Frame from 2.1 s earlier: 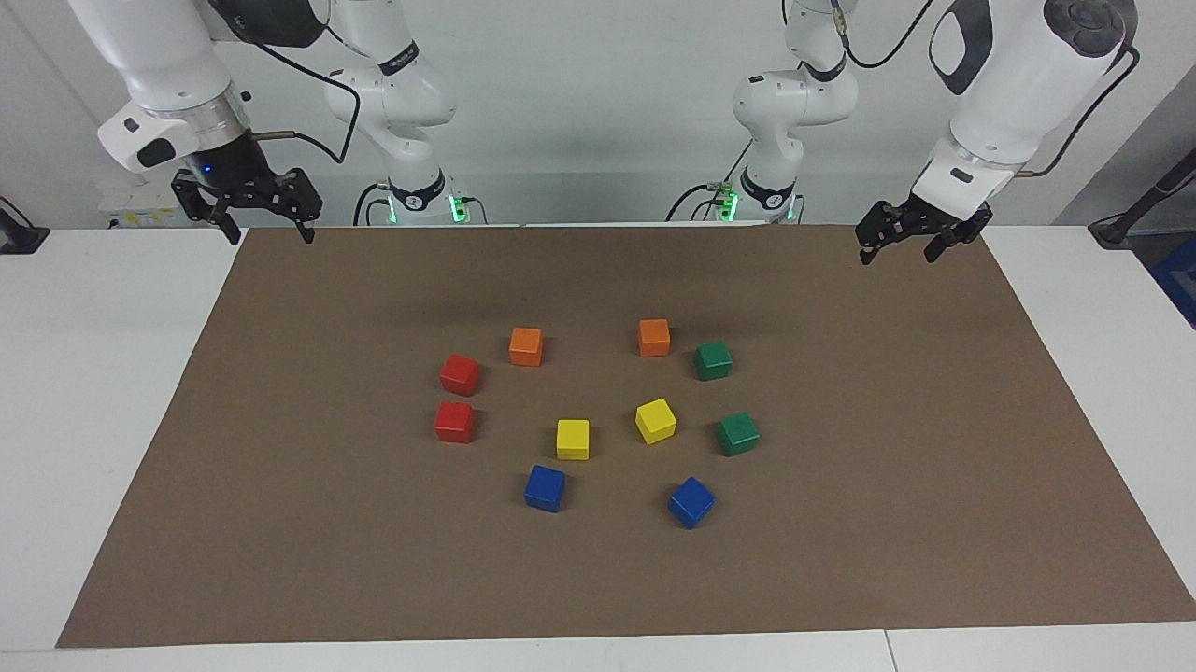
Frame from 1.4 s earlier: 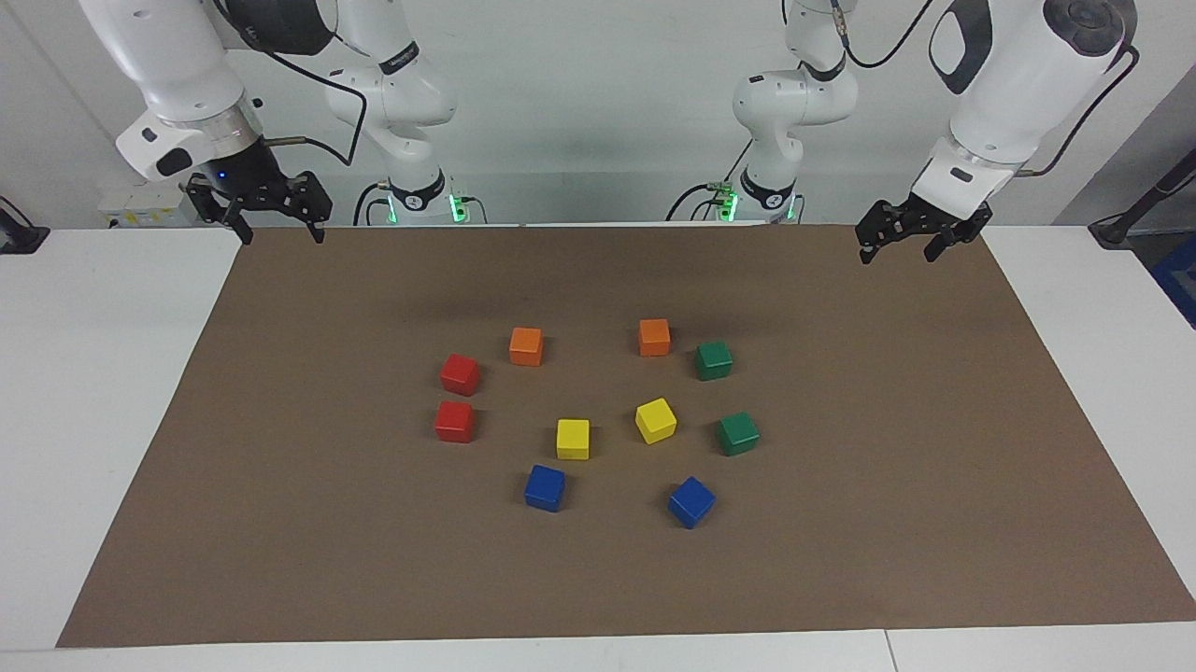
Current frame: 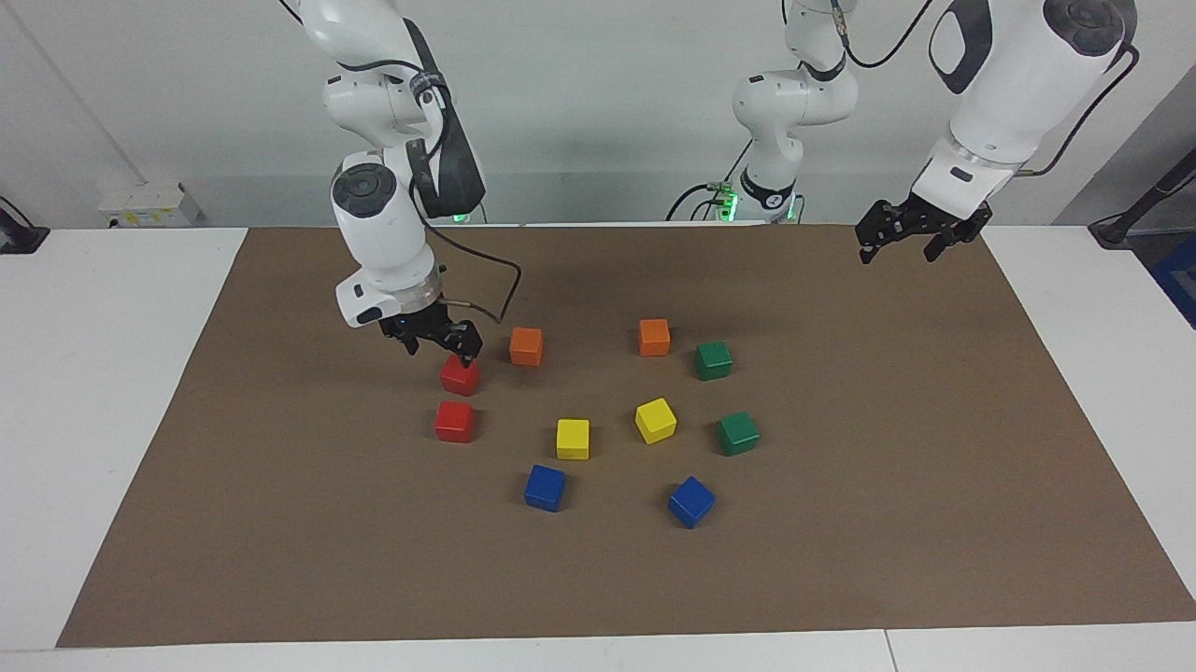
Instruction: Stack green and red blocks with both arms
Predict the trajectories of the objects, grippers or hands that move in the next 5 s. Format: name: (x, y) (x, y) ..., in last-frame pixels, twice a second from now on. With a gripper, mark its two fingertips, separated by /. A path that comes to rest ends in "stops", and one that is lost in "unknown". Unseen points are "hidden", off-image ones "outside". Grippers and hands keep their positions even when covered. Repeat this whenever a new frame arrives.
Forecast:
red block: (460, 375) (460, 375) (460, 375) (460, 375) (460, 375) (460, 376) (430, 375) (355, 372) (312, 387) (312, 394) (315, 399)
robot's left gripper: (870, 258)/(929, 255) (870, 258)/(929, 255) (870, 258)/(929, 255) (870, 258)/(929, 255) (870, 258)/(929, 255) (870, 258)/(929, 255) (870, 258)/(929, 255) (870, 258)/(929, 255) (868, 258)/(927, 255) (827, 279)/(884, 272) (758, 314)/(808, 301)
robot's right gripper: (416, 353)/(465, 365) (429, 364)/(476, 376) (431, 366)/(477, 377) (431, 364)/(477, 376) (432, 364)/(477, 375) (434, 368)/(478, 379) (439, 363)/(467, 369) (334, 368)/(367, 366) (287, 387)/(319, 383) (299, 392)/(330, 388) (298, 398)/(329, 395)

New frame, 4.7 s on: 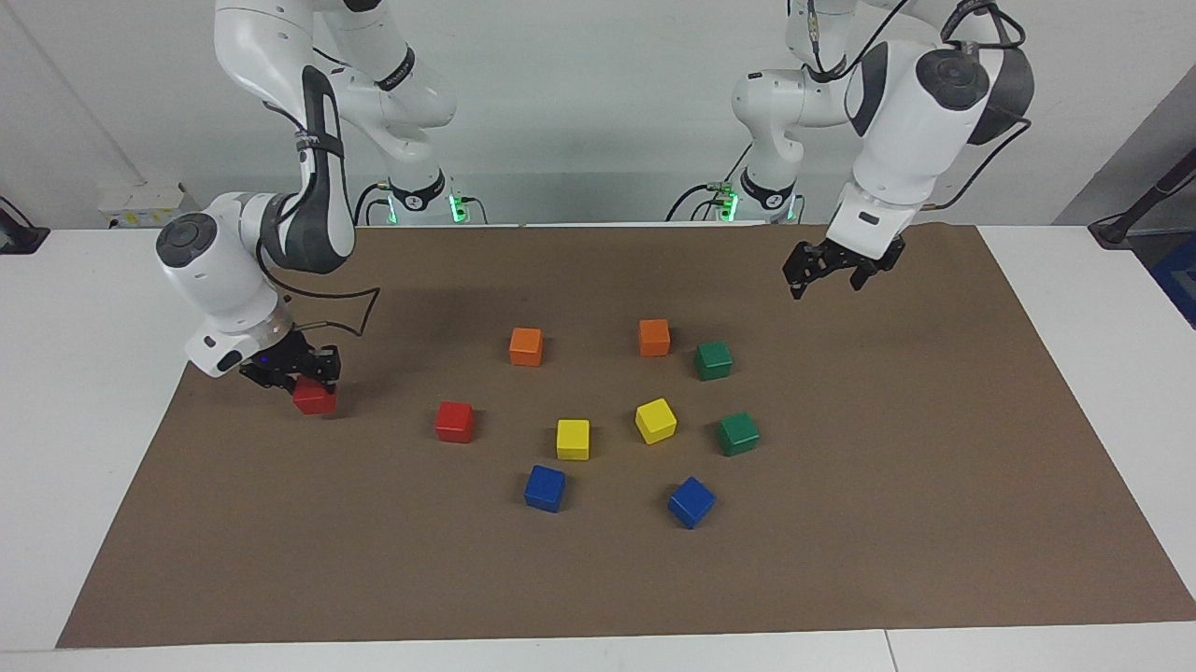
green block: (712, 360) (712, 360) (712, 360) (712, 360) (717, 361) (751, 363) (804, 366) (878, 372) (878, 377) (872, 380) (868, 386)
robot's left gripper: (790, 299)/(843, 289) (738, 323)/(785, 309) (704, 344)/(746, 329) (696, 360)/(740, 348) (695, 362)/(738, 352) (704, 366)/(729, 360) (794, 370)/(822, 366) (866, 374)/(895, 372) (864, 378)/(892, 376) (859, 381)/(886, 378) (856, 387)/(883, 385)
robot's right gripper: (299, 393)/(330, 390) (299, 399)/(329, 397) (300, 401)/(331, 399) (303, 407)/(333, 404) (292, 405)/(340, 402) (301, 374)/(356, 370) (410, 376)/(466, 374) (410, 416)/(464, 418) (416, 414)/(467, 422) (422, 424)/(472, 434) (433, 426)/(480, 432)

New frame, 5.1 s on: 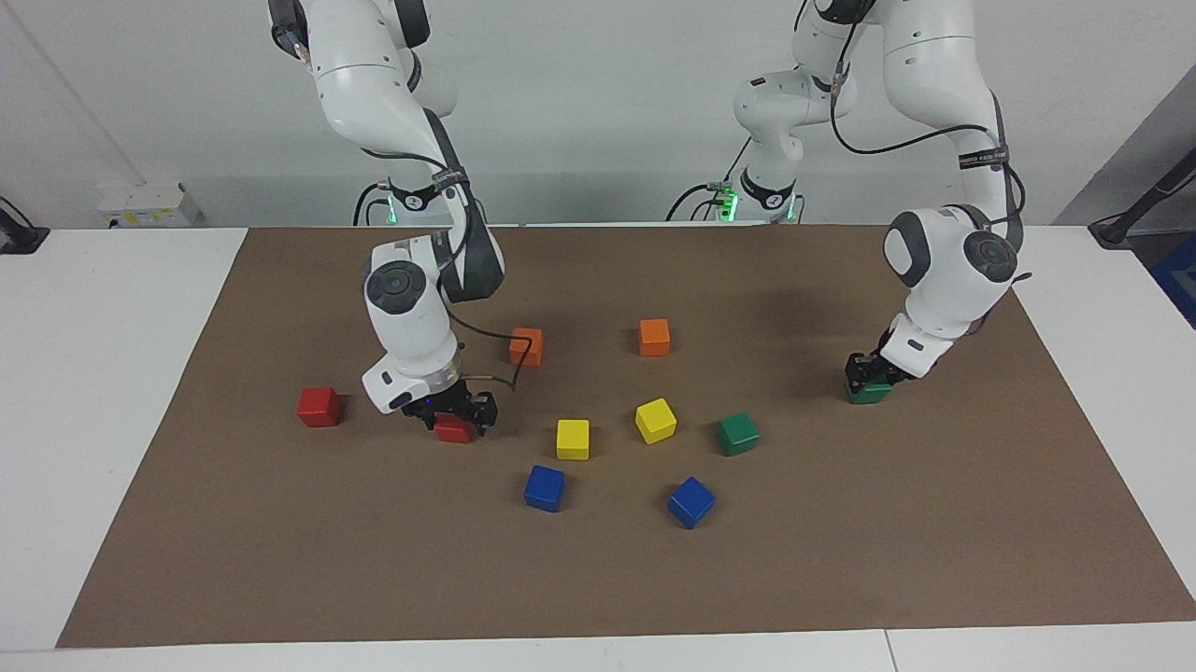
red block: (454, 422) (452, 422) (368, 394) (299, 382) (294, 386) (298, 390) stops
green block: (738, 433) (738, 433) (738, 433) (738, 433) (738, 433) (738, 433) (741, 433) (768, 417) (860, 382) (904, 383) (893, 383)
robot's left gripper: (856, 387)/(883, 385) (854, 388)/(892, 385) (842, 399)/(889, 388) (756, 426)/(799, 406) (730, 440)/(773, 420) (721, 441)/(765, 423) (724, 440)/(753, 428) (746, 425)/(772, 414) (855, 386)/(885, 382) (887, 387)/(917, 385) (870, 383)/(899, 382)
robot's right gripper: (433, 427)/(480, 432) (436, 431)/(469, 431) (353, 403)/(388, 399) (274, 388)/(309, 384) (282, 391)/(316, 388) (286, 398)/(320, 395) stops

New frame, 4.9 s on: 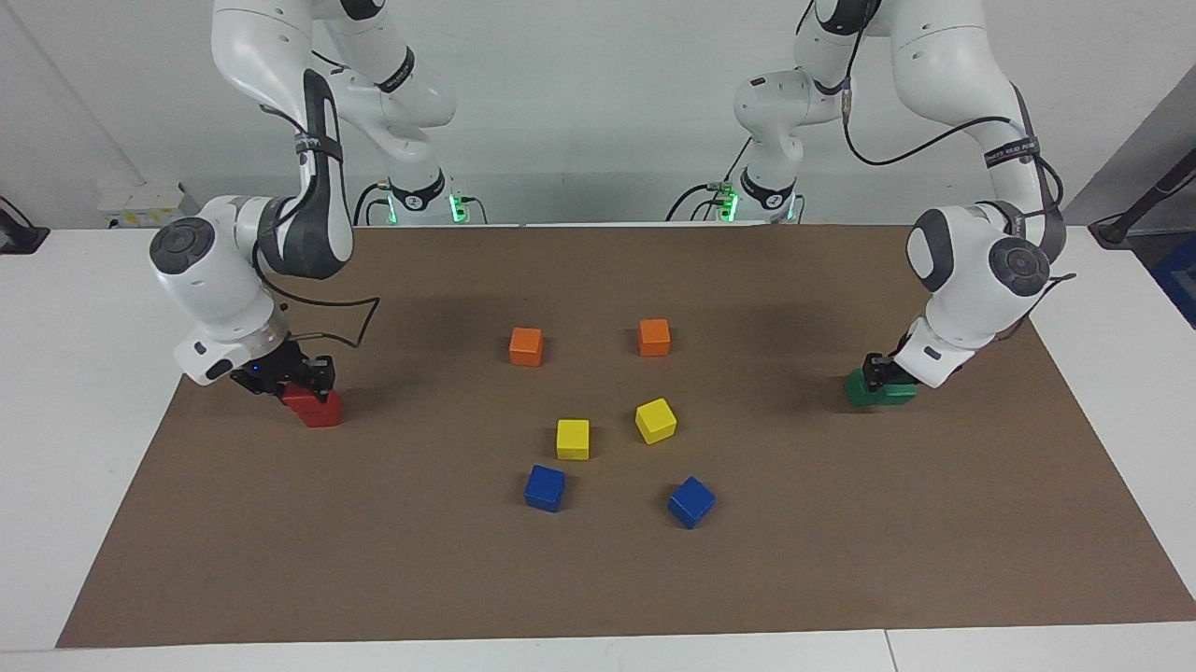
robot's left gripper: (874, 385)/(904, 384) (867, 381)/(895, 381) (871, 380)/(899, 379) (868, 377)/(897, 377) (867, 372)/(895, 372) (861, 369)/(895, 369) (855, 367)/(903, 367) (884, 352)/(937, 352) (892, 320)/(948, 321) (889, 312)/(947, 313) (888, 310)/(946, 311)
robot's right gripper: (289, 401)/(322, 399) (291, 404)/(324, 402) (291, 404)/(323, 403) (284, 403)/(330, 401) (278, 392)/(334, 389) (250, 303)/(316, 299) (253, 256)/(322, 250) (255, 244)/(324, 238) (246, 238)/(314, 233) (233, 239)/(301, 236) (228, 238)/(297, 236)

